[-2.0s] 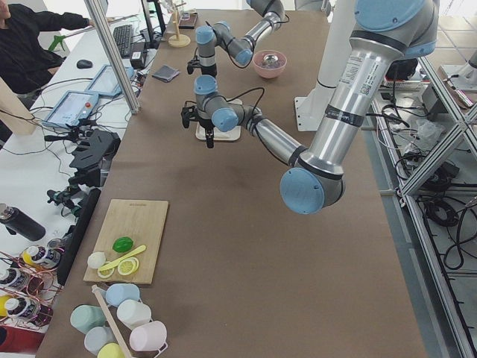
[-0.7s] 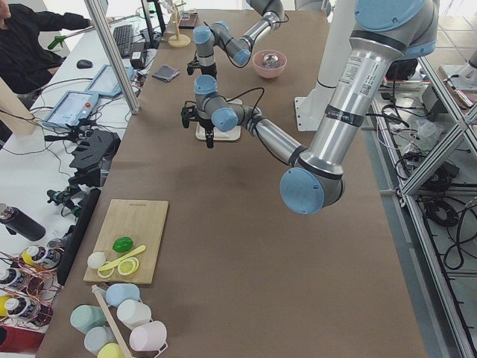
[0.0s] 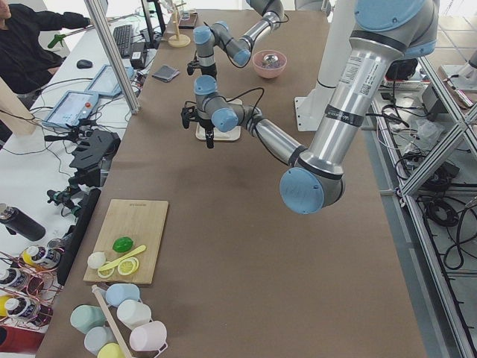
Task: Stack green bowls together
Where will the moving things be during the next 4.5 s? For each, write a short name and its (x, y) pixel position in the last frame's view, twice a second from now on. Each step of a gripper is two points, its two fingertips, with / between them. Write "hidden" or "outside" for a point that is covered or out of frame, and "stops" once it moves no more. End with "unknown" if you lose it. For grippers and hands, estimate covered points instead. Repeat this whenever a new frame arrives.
robot's left gripper: (211, 148)/(210, 131) (211, 148)/(210, 132) (211, 148)/(210, 132) (210, 147)/(210, 131) (204, 144)/(204, 128) (193, 177)/(199, 159) (183, 207)/(186, 184) (193, 241)/(195, 216) (198, 256)/(199, 231) (201, 254)/(200, 229)
robot's right gripper: (214, 99)/(214, 98) (213, 100)/(213, 100) (212, 100)/(213, 99) (209, 97)/(212, 91) (209, 78)/(214, 71) (214, 53)/(216, 46) (219, 24)/(218, 17) (229, 8)/(229, 2) (236, 8)/(236, 2) (237, 9)/(238, 2)

